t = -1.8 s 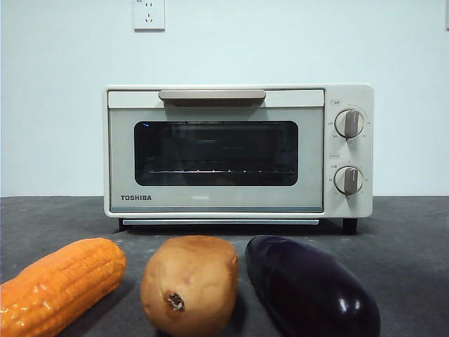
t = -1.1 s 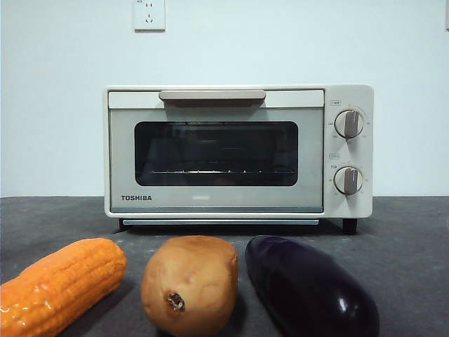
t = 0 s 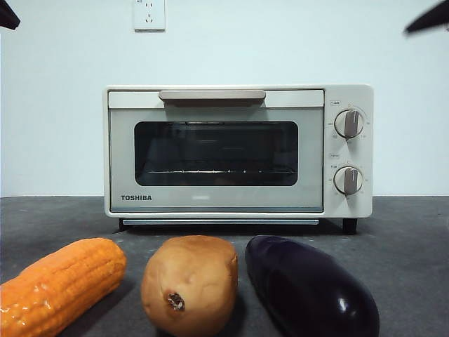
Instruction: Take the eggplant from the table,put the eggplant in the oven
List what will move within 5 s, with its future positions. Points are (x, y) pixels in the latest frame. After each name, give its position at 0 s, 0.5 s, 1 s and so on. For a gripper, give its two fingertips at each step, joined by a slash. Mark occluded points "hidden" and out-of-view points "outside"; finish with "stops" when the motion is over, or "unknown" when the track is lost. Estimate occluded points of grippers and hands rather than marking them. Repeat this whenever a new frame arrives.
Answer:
purple eggplant: (311, 290) (311, 290) (311, 290) (352, 274) (411, 59) hidden hidden hidden (408, 13) (264, 91) (220, 142)
oven door with glass window: (216, 150) (216, 150) (216, 150) (216, 150) (216, 150) (216, 150) (215, 156) (210, 225) stops
left gripper: (15, 28)/(19, 22) (18, 28)/(22, 23) (15, 32)/(19, 26) (16, 32)/(20, 26) (102, 29)/(106, 25) (162, 60)/(167, 58) (203, 98)/(208, 97) (211, 116)/(217, 114) (114, 84)/(119, 81) outside outside
right gripper: (372, 0)/(405, 32) (270, 138)/(327, 162) (243, 237)/(303, 243) (269, 255)/(320, 252) (345, 48)/(385, 41) outside outside outside outside (221, 97)/(231, 77) (196, 150)/(207, 139)

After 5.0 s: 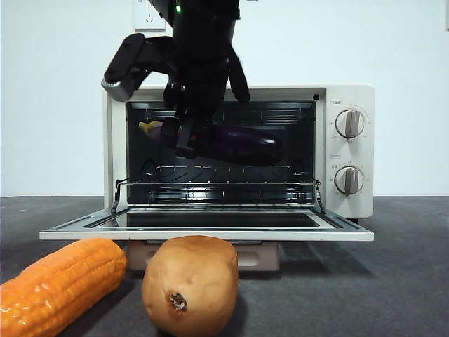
purple eggplant: (218, 144) (222, 156) (220, 160) (219, 161) (219, 160) (220, 151) (221, 150) (221, 154) stops
oven door with glass window: (210, 225) (210, 225) (210, 225) (210, 225) (210, 223) (212, 189) (215, 156) (216, 150) stops
left gripper: outside outside (15, 177)/(20, 172) (44, 247)/(49, 242) (64, 253)/(68, 248) (78, 203)/(81, 199) (101, 135)/(103, 131) (108, 76)/(109, 72) (71, 49)/(74, 44) (35, 47)/(39, 41) (13, 77)/(17, 71)
right gripper: (195, 152)/(206, 142) (194, 167)/(205, 154) (174, 129)/(185, 119) outside outside outside outside outside outside (375, 50)/(380, 56) (384, 76)/(389, 82)

